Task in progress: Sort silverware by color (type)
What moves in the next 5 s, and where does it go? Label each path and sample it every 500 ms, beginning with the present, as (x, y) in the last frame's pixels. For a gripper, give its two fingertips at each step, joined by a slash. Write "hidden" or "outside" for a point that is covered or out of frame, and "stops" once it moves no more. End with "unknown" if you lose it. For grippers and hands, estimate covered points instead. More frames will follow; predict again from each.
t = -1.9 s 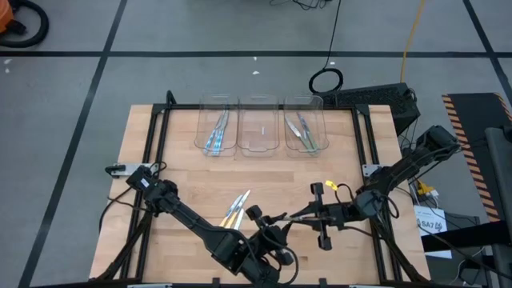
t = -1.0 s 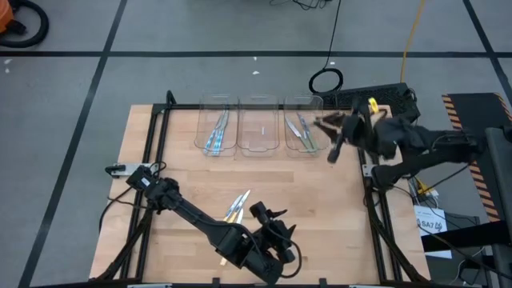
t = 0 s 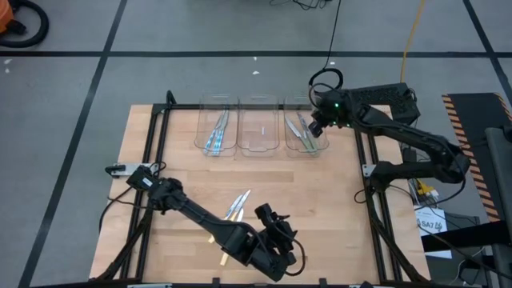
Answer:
green-handled utensil: (314, 118) (314, 123) (313, 130) (312, 131) stops
robot's left gripper: (290, 216)/(298, 231) (290, 216)/(298, 230) (291, 212)/(299, 226) (291, 212)/(299, 226) (281, 213)/(288, 227) (250, 209)/(260, 219) (243, 210)/(248, 217) (243, 206)/(246, 211) (232, 212)/(236, 216) (238, 219)/(242, 224) (235, 216)/(236, 217)
robot's right gripper: (311, 114)/(312, 113) (313, 121)/(314, 120) (314, 128)/(315, 126) (312, 130)/(315, 127) (311, 144)/(313, 140) (317, 185)/(316, 179) (317, 197)/(316, 191) (319, 203)/(318, 197) (317, 202)/(315, 195) stops

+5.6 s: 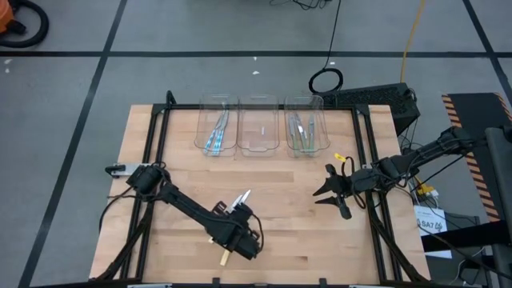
robot's left gripper: (240, 218)/(241, 219) (240, 219)/(241, 220) (227, 223)/(229, 224) (234, 221)/(236, 223) (237, 222)/(239, 224) (236, 221)/(238, 223) (237, 220)/(239, 221) (237, 212)/(244, 217) (235, 211)/(242, 215) (241, 215)/(244, 217) (244, 212)/(246, 214)

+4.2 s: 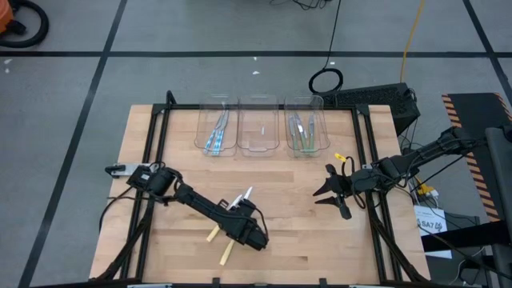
yellow-handled knife: (239, 210) (242, 210) (245, 210) (247, 210) (247, 210) (247, 210) (245, 209) (246, 209) (254, 210) (263, 210) (272, 209)
robot's left gripper: (237, 213)/(241, 216) (243, 213)/(245, 215) (244, 211)/(246, 213) (251, 211)/(253, 213) (248, 210)/(251, 213) (247, 202)/(253, 208) (244, 204)/(249, 210) (249, 206)/(250, 207) (260, 206)/(260, 207) (269, 206)/(269, 206) (282, 206)/(282, 206)

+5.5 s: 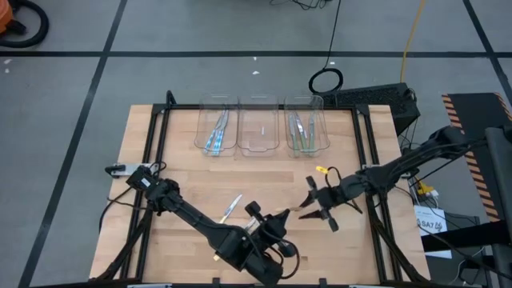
yellow-handled knife: (278, 212) (283, 218) (285, 218) (288, 214) (290, 213) (298, 207) (302, 202) stops
robot's left gripper: (289, 209)/(289, 209) (295, 217)/(295, 217) (296, 216)/(296, 216) (297, 214)/(297, 214) (296, 213)/(298, 214) (292, 214)/(297, 222) (292, 210)/(298, 218) (296, 207)/(301, 215) (296, 209)/(302, 217) (296, 207)/(301, 214) (297, 204)/(303, 211)
robot's right gripper: (298, 217)/(295, 210) (294, 221)/(291, 214) (291, 217)/(287, 207) (288, 218)/(285, 211) (288, 218)/(287, 216) (293, 213)/(292, 211) (298, 205)/(298, 203) (302, 203)/(302, 201) (302, 202)/(302, 200) (302, 200)/(301, 198) (304, 205)/(304, 203)

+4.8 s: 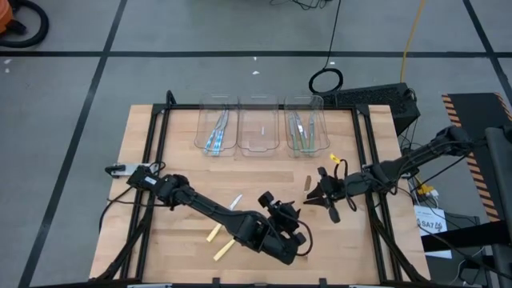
yellow-handled knife: (304, 198) (305, 203) (306, 208) (304, 209) (303, 210) (298, 211) (282, 216) (268, 218) stops
robot's left gripper: (295, 202)/(301, 209) (302, 205)/(310, 217) (307, 204)/(316, 218) (311, 208)/(312, 211) (311, 211)/(312, 212) (310, 211)/(311, 212) (294, 210)/(295, 211) (267, 205)/(268, 206) (264, 219)/(270, 226) (262, 227)/(267, 234) (259, 229)/(265, 235)
robot's right gripper: (303, 202)/(303, 200) (305, 207)/(304, 205) (306, 212)/(306, 210) (306, 213)/(306, 210) (305, 210)/(304, 208) (306, 211)/(306, 211) (308, 210)/(308, 210) (308, 209)/(308, 209) (306, 202)/(306, 202) (295, 199)/(295, 199) (294, 208)/(294, 208)

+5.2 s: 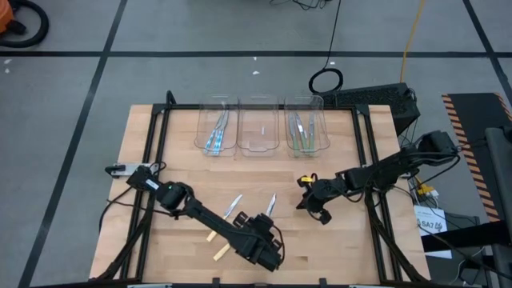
yellow-handled knife: (266, 218) (269, 219) (271, 221) (272, 222) (272, 221) (275, 212) (279, 197) (283, 171) (284, 151) (278, 135) (273, 124)
robot's left gripper: (259, 223)/(267, 229) (257, 227)/(265, 235) (258, 233)/(262, 237) (261, 232)/(264, 235) (260, 228)/(263, 231) (266, 224)/(269, 227) (266, 207)/(269, 211) (272, 180)/(275, 184) (270, 159)/(273, 163) (266, 143)/(269, 147) (256, 126)/(259, 129)
robot's right gripper: (296, 208)/(296, 208) (298, 208)/(298, 207) (297, 208)/(297, 207) (297, 208)/(296, 208) (297, 208)/(297, 208) (311, 211)/(311, 211) (320, 216)/(320, 215) (318, 213)/(318, 213) (316, 216)/(316, 216) stops

